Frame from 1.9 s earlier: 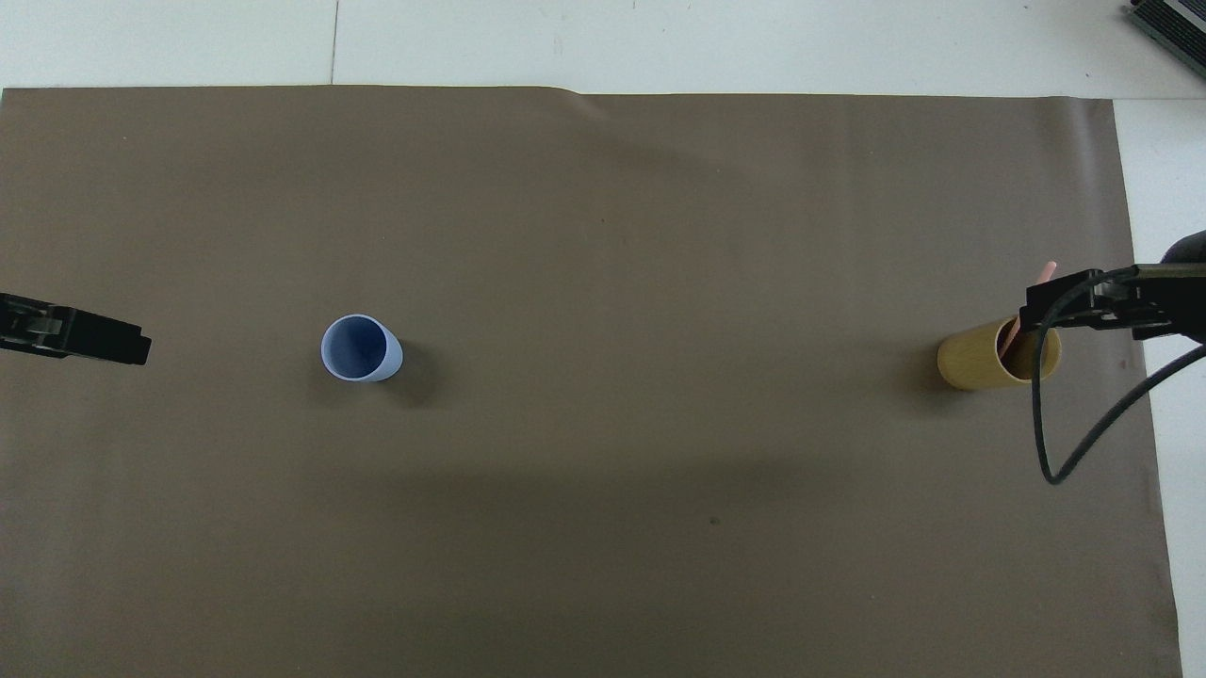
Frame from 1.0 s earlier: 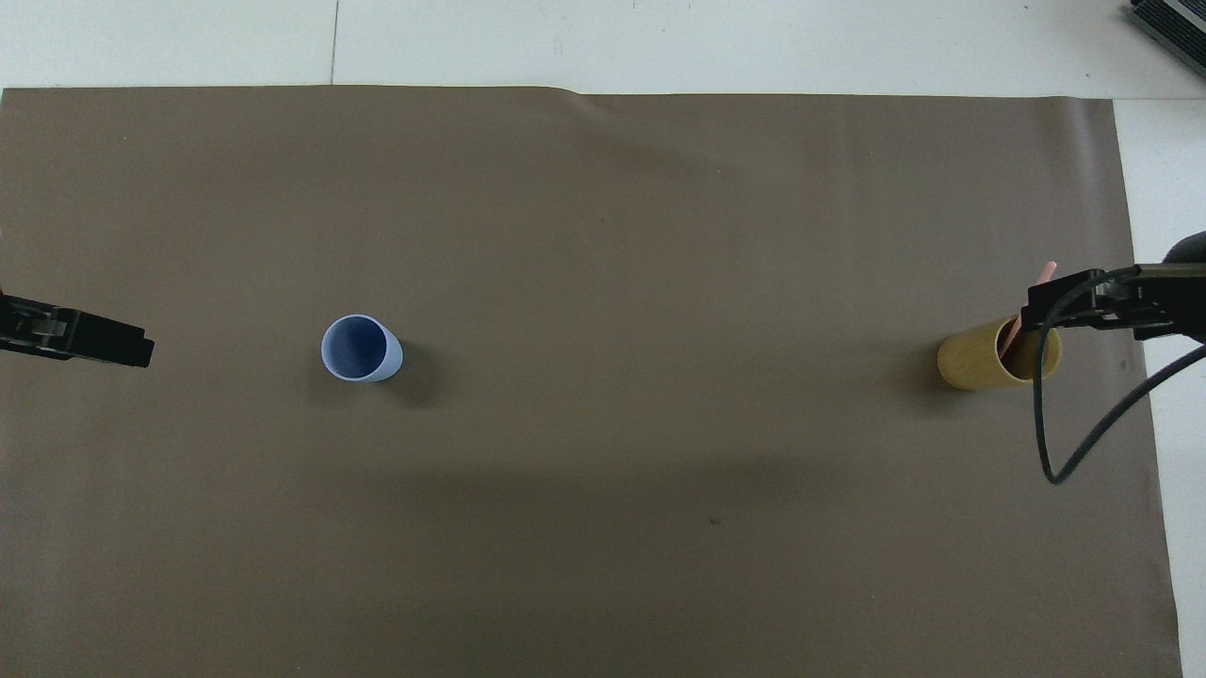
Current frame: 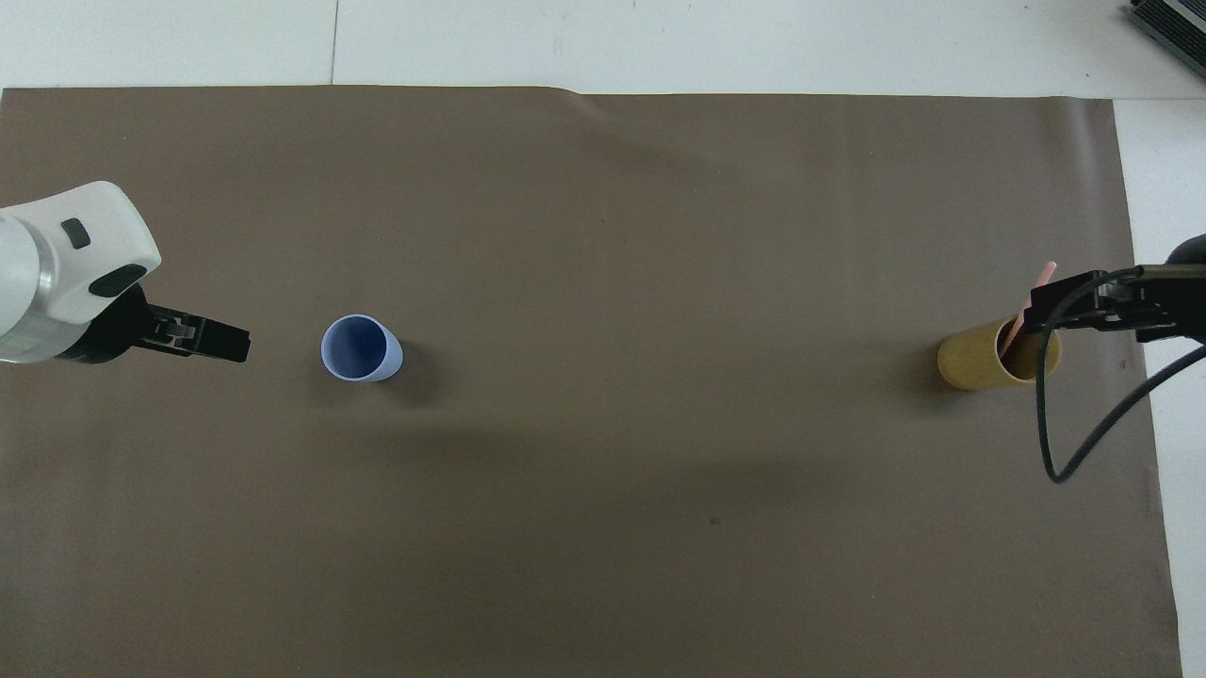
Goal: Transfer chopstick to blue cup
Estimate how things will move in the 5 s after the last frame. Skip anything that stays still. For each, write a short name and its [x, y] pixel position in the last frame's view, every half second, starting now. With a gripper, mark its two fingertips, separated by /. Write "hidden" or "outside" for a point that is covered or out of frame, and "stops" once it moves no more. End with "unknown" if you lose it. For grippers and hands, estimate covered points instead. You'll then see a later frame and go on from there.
blue cup: [362, 350] [362, 350] [362, 350] [361, 346] [359, 330] [393, 302] [505, 322] [589, 341] [628, 348] stops
robot's left gripper: [236, 345]/[147, 330] [297, 333]/[219, 319] [336, 322]/[264, 315] [351, 340]/[288, 336] [327, 335]/[321, 334] [347, 285]/[343, 285] [484, 315]/[480, 314] [568, 331]/[565, 330] [602, 342]/[598, 342] [606, 338]/[602, 338] [614, 340]/[596, 337]
robot's right gripper: [1139, 328]/[1033, 321] [1146, 329]/[1040, 321] [1147, 330]/[1041, 321] [1145, 332]/[1040, 324] [1148, 337]/[1042, 328] [1150, 337]/[1045, 329] [1155, 337]/[1050, 329] [1161, 337]/[1056, 329] [1161, 337]/[1056, 328] [1166, 303]/[1061, 299] [1166, 258]/[1068, 267]

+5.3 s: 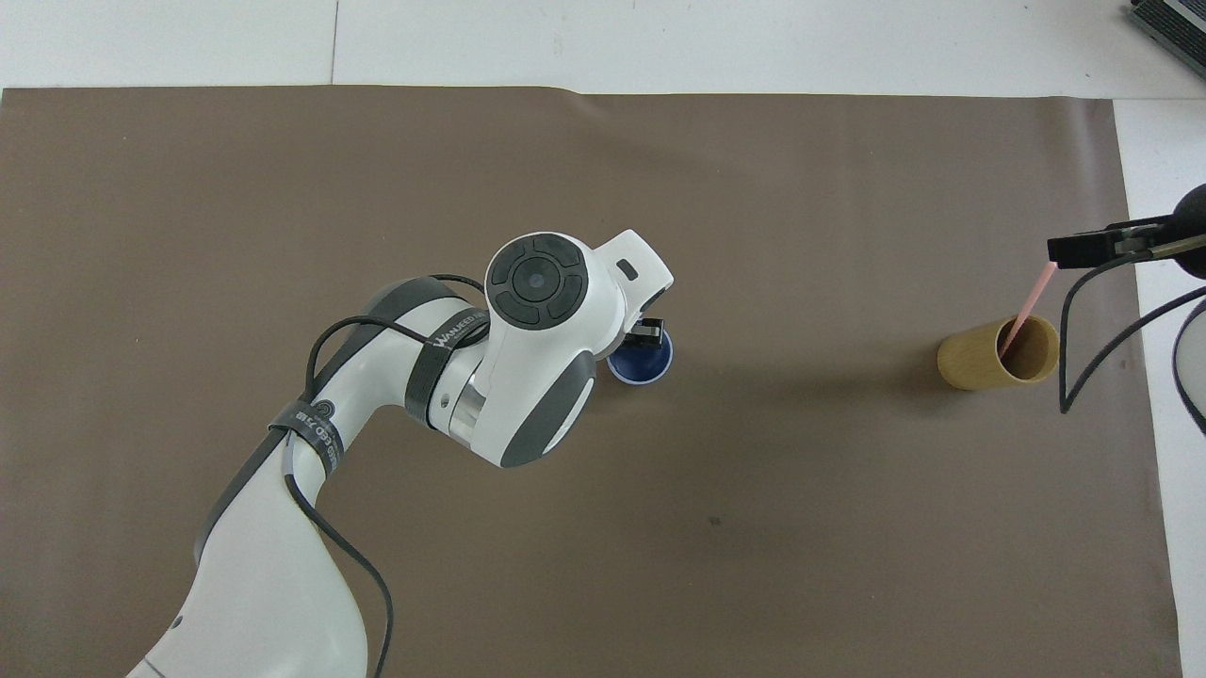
pink chopstick: [1018, 324] [1018, 324] [1018, 324] [1017, 325] [1016, 326] [1029, 321] [1054, 311] [1041, 320] [935, 339] [796, 336] [735, 326]
robot's left gripper: [633, 335]/[582, 331] [589, 323]/[513, 322] [426, 308]/[343, 306] [287, 315]/[205, 309] [197, 311]/[106, 300] [127, 338]/[17, 322] [120, 339]/[5, 320] [113, 341]/[1, 326] stops
robot's right gripper: [1149, 231]/[1056, 248] [1118, 236]/[1033, 252] [1091, 243]/[1036, 253] [1064, 260]/[1020, 266] [1058, 266]/[1041, 268] [1063, 258]/[1056, 258] [1111, 239]/[1103, 240] [1106, 250]/[1098, 252] [977, 268]/[969, 269] [851, 269]/[843, 267] [786, 265]/[778, 263]

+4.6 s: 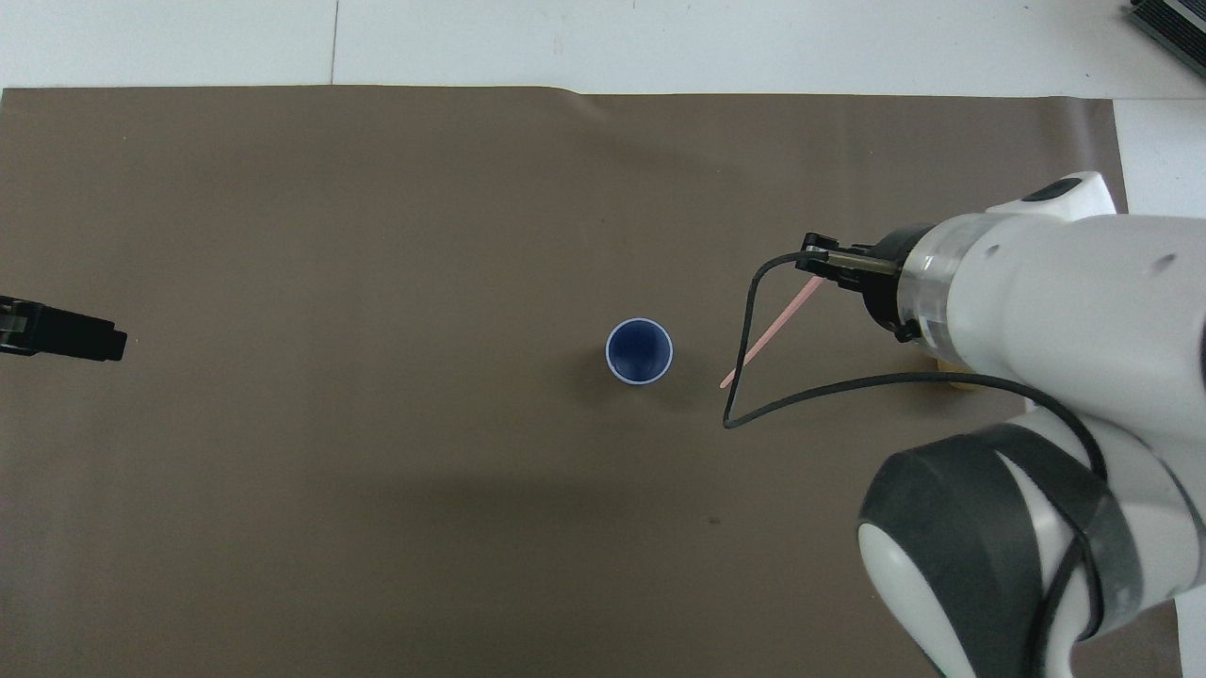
pink chopstick: [773, 330] [727, 325] [704, 311] [680, 303] [656, 326] [650, 330] [654, 326] stops
robot's right gripper: [829, 264]/[822, 262] [775, 266]/[768, 264] [748, 243]/[741, 240] [728, 240]/[721, 238] [692, 266]/[685, 264] [695, 270]/[677, 266] [702, 271]/[671, 265] [743, 268]/[686, 255] [901, 287]/[811, 262] [1089, 311]/[983, 296] [1094, 304]/[987, 292]

